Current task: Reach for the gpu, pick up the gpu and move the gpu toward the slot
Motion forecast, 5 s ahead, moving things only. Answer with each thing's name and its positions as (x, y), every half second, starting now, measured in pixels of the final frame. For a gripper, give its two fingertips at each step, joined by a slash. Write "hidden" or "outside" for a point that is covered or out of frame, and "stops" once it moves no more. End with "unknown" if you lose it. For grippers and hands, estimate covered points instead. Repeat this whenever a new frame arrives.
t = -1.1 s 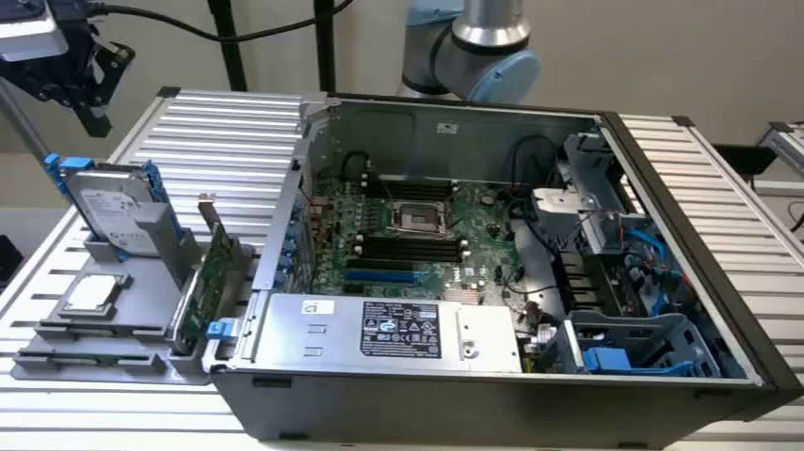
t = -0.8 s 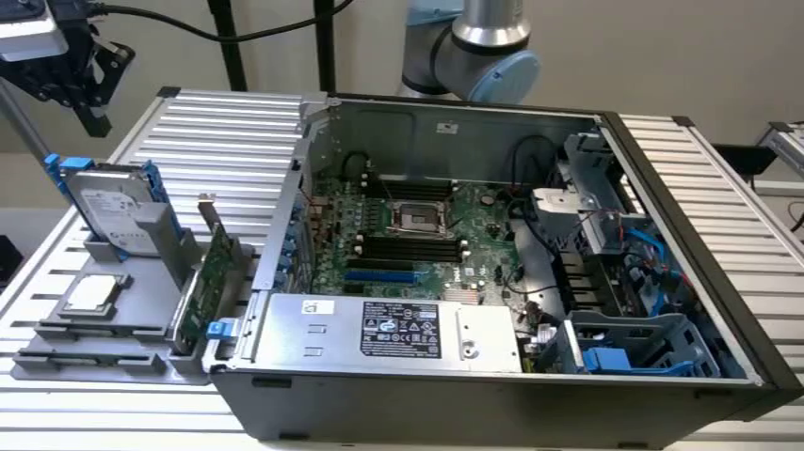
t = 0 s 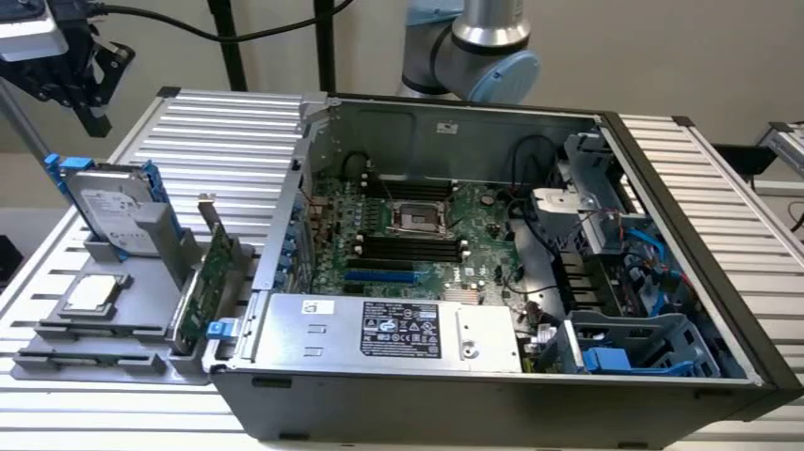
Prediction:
gripper: (102, 134)/(101, 134) (100, 136)/(100, 136) (92, 151)/(91, 151) (84, 168)/(83, 168) (88, 181)/(87, 181) (102, 191)/(102, 191) (119, 200)/(119, 200) (134, 211)/(133, 211) (148, 223)/(147, 223) (160, 230)/(159, 230) (163, 233)/(162, 233)

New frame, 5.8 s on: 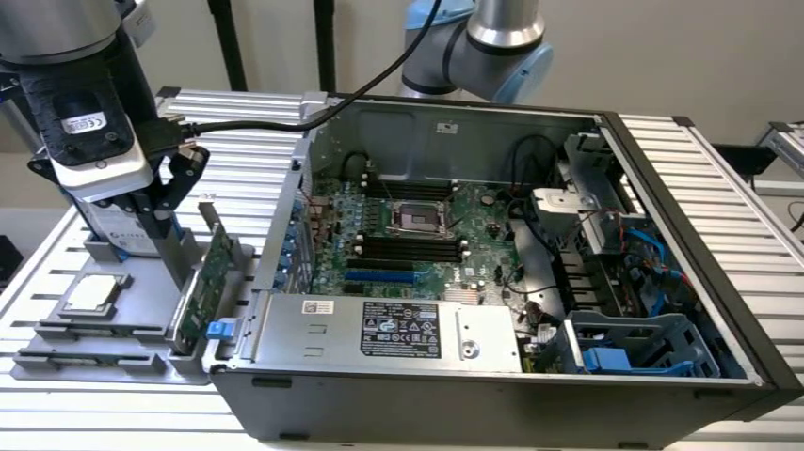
gripper: (163, 233)/(162, 233) (163, 233)/(162, 233) (168, 234)/(157, 233) (180, 233)/(144, 232) (185, 232)/(143, 231) (186, 234)/(145, 233) (186, 240)/(145, 240) (188, 246)/(148, 246) (191, 252)/(151, 251) (194, 257)/(155, 257) (197, 262)/(159, 263)

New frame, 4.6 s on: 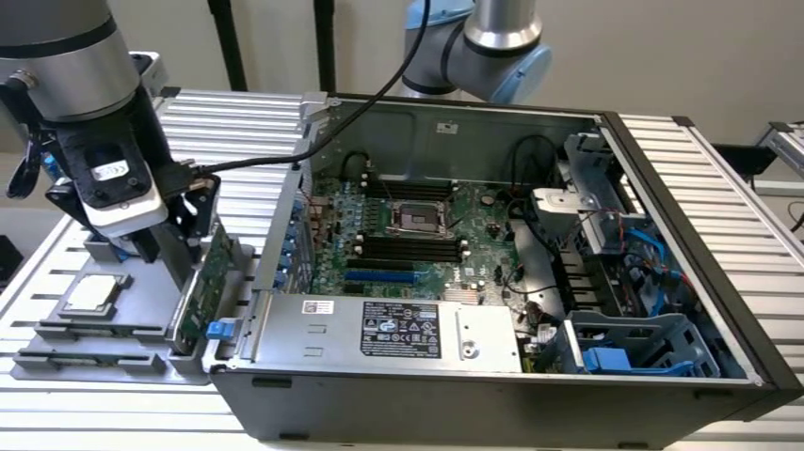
gripper: (194, 258)/(156, 258) (197, 263)/(160, 264) (199, 269)/(161, 269) (201, 274)/(165, 274) (204, 278)/(168, 278) (207, 279)/(172, 279) (210, 281)/(176, 281) (211, 284)/(177, 284) (212, 285)/(178, 285) (208, 286)/(183, 286) (206, 286)/(186, 287)

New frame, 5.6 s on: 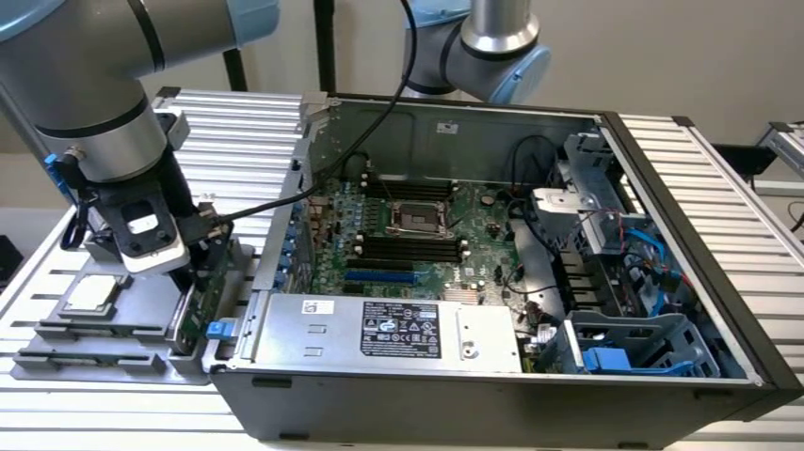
green graphics card: (201, 286) (201, 286) (201, 286) (201, 286) (200, 286) (198, 283) (195, 279) (191, 272) (188, 263) (185, 252) (188, 242)
gripper: (203, 287)/(189, 287) (203, 287)/(189, 287) (203, 286)/(188, 286) (203, 286)/(188, 286) (203, 284)/(189, 284) (202, 282)/(187, 281) (198, 276)/(184, 276) (195, 269)/(180, 268) (192, 257)/(176, 256) (192, 243)/(176, 242) (196, 229)/(179, 228)

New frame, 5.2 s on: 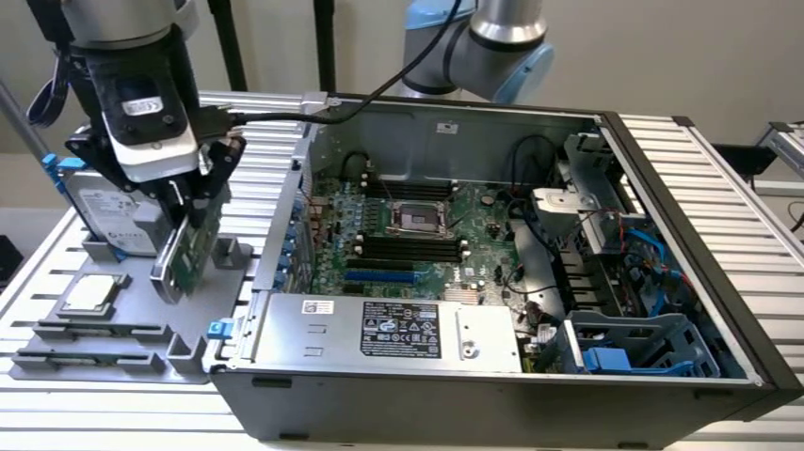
green graphics card: (188, 238) (195, 223) (202, 208) (215, 194) (235, 187) (258, 184) (284, 183) (313, 183) (344, 185) (374, 190) (402, 194)
gripper: (197, 223)/(180, 222) (202, 206)/(184, 205) (209, 189)/(190, 188) (223, 170)/(203, 169) (244, 153)/(223, 151) (272, 153)/(251, 151) (300, 154)/(280, 152) (329, 156)/(308, 154) (357, 159)/(337, 158) (385, 164)/(365, 162) (412, 167)/(393, 166)

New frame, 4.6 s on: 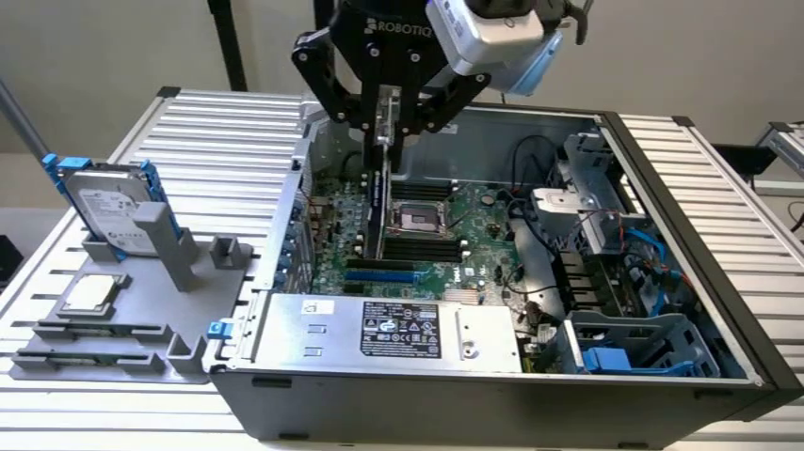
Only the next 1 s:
green graphics card: (379, 192) (407, 194) (433, 193)
gripper: (391, 165)/(371, 163) (417, 168)/(398, 166) (443, 166)/(424, 165)

